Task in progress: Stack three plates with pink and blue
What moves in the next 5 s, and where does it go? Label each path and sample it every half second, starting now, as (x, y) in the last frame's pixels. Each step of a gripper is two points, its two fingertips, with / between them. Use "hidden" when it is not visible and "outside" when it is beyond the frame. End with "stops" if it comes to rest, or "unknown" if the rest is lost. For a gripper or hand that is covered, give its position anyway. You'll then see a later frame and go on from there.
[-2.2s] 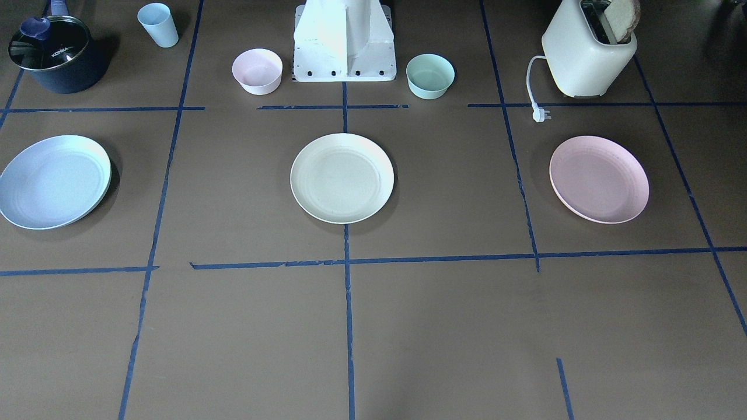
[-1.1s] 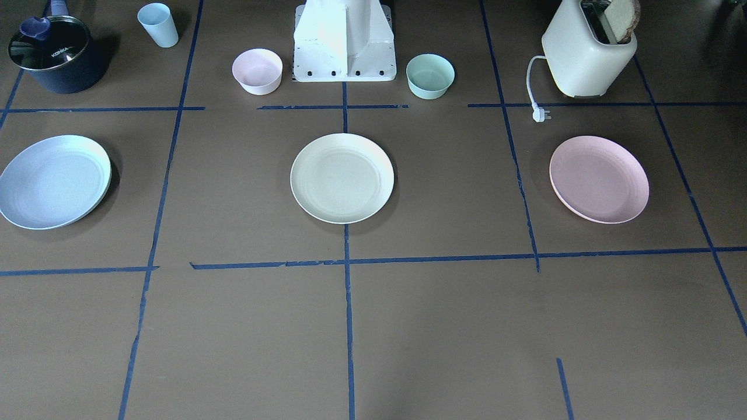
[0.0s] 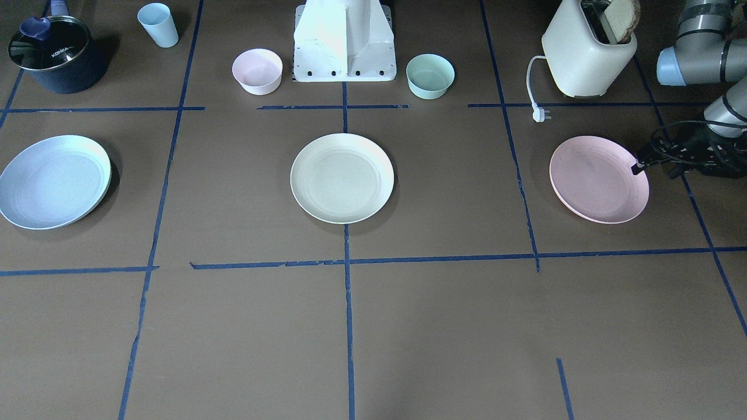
pink plate: (599, 180) (599, 180) (593, 179) (574, 181) (546, 183) (445, 179) (353, 176) (349, 176) (344, 176) stops
robot's left gripper: (666, 179)/(632, 174) (651, 187)/(620, 184) (638, 187)/(621, 186) (619, 180)/(616, 179) (588, 179)/(586, 179) (487, 181)/(485, 181) (396, 169)/(394, 169) (382, 164)/(379, 164) (394, 165)/(374, 164) (467, 181)/(430, 176) (625, 186)/(581, 175)

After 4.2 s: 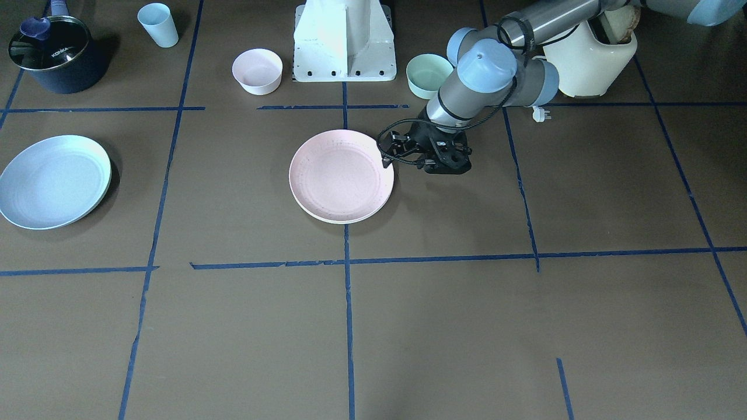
light blue plate: (54, 182) (54, 182) (54, 182) (54, 182) (54, 182) (54, 182) (54, 182) (54, 182) (72, 184) (91, 186) (110, 189)
robot's left gripper: (417, 169)/(384, 167) (527, 189)/(487, 182) (703, 175)/(656, 164) outside outside outside stops
robot's right gripper: outside outside outside outside outside outside (7, 184)/outside (22, 188)/outside (22, 191)/(2, 196) (17, 193)/(14, 194) (50, 197)/(48, 197)

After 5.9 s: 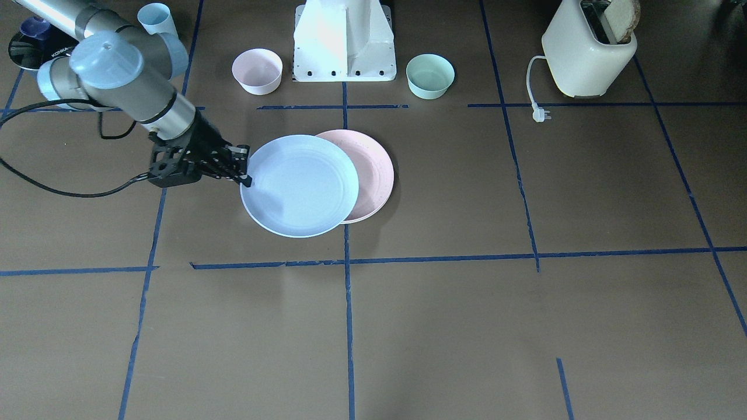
light blue plate: (299, 186) (318, 181) (337, 176) stops
robot's right gripper: (247, 190)/(245, 191) (291, 176)/(289, 176) (300, 172)/(290, 174) (281, 181)/(243, 187) (166, 216)/(117, 227) outside outside outside stops

